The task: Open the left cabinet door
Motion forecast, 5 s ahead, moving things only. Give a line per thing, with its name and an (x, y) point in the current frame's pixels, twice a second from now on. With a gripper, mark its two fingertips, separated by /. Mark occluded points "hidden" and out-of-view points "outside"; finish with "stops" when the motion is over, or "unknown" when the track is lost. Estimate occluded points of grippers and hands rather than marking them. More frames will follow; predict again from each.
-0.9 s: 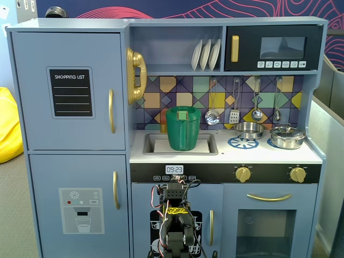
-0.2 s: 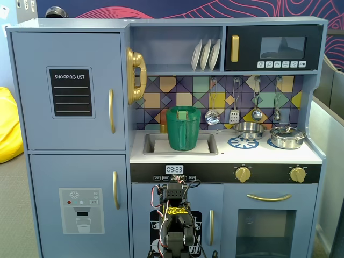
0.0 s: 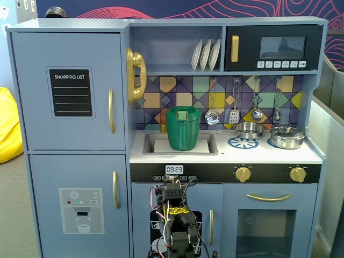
blue cabinet door with shopping list: (71, 91) (71, 91) (71, 91) (71, 91) (70, 92) (69, 94) (67, 96) (67, 96) (67, 96) (62, 98) (52, 101)
gripper: (175, 232)/(175, 232) (155, 196)/(154, 196) (135, 142)/(124, 144) (121, 118)/(106, 124) (113, 111)/(99, 118) (96, 116)/(84, 125) (94, 114)/(84, 123) (128, 114)/(118, 121) (142, 115)/(132, 120) (117, 110)/(107, 114) (87, 119)/(80, 125)

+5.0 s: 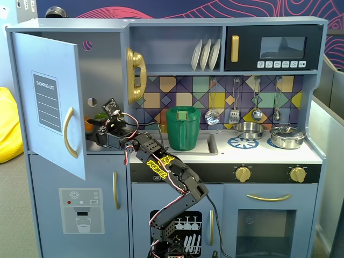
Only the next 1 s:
gripper: (87, 119)/(80, 126) (150, 139)/(142, 143) (177, 194)/(171, 193)

